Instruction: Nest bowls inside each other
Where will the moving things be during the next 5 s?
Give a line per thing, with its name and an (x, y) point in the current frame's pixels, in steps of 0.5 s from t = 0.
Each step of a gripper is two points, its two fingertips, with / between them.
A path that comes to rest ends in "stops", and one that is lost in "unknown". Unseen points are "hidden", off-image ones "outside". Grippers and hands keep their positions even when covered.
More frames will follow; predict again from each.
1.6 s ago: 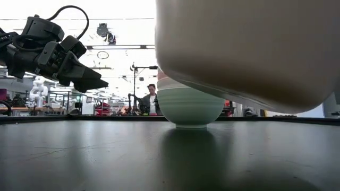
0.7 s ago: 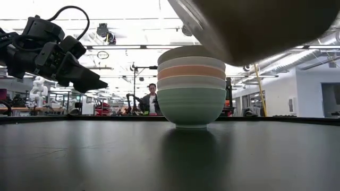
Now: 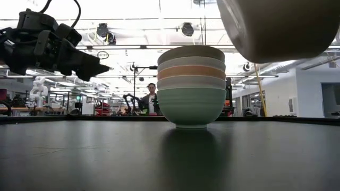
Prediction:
large off-white bowl: (277, 15) (253, 9) (228, 3) (216, 7) (208, 14) (200, 20) (196, 29) (195, 36) (195, 42) (195, 50) (197, 47)
left gripper: (109, 68)/(99, 59) (109, 68)/(99, 60) (108, 67)/(98, 60) (108, 70)/(96, 62) (107, 72)/(94, 64) (106, 75)/(91, 66) stops
right gripper: outside outside outside outside outside (205, 28)/(207, 32) (201, 37)/(202, 41) (198, 44)/(199, 48) (195, 50)/(197, 54) (192, 56)/(194, 60) (193, 54)/(195, 58)

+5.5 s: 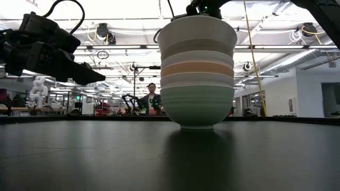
left gripper: (106, 78)/(91, 67) (106, 78)/(91, 67) (105, 79)/(91, 68) (105, 80)/(91, 69) (106, 76)/(91, 66) (103, 65)/(89, 57) (97, 57)/(84, 49) (94, 58)/(81, 50) (92, 57)/(78, 49) (90, 55)/(75, 47) (89, 53)/(72, 46)
right gripper: (193, 52)/(195, 56) (192, 52)/(194, 56) (191, 51)/(193, 58) (189, 49)/(193, 58) (190, 43)/(194, 53) (209, 39)/(219, 47) (240, 44)/(260, 52) (258, 42)/(277, 60) (263, 48)/(282, 67) (259, 58)/(280, 73) (256, 69)/(278, 78)

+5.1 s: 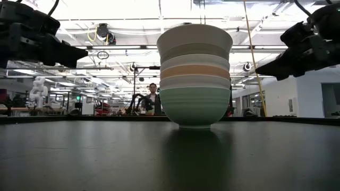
left gripper: (88, 53)/(72, 46) (92, 64)/(73, 54) (88, 66)/(72, 56) (89, 66)/(75, 56) (89, 66)/(78, 55) (88, 68)/(79, 56) (88, 69)/(79, 57) (90, 66)/(79, 55) (93, 63)/(78, 53) (93, 66)/(78, 56) (93, 69)/(79, 60)
right gripper: (255, 71)/(278, 80) (254, 68)/(273, 79) (257, 74)/(273, 85) (251, 76)/(266, 86) (246, 78)/(259, 87) (253, 59)/(260, 76) (263, 40)/(265, 63) (270, 36)/(274, 57) (268, 38)/(274, 60) (267, 40)/(274, 62) (267, 40)/(274, 63)

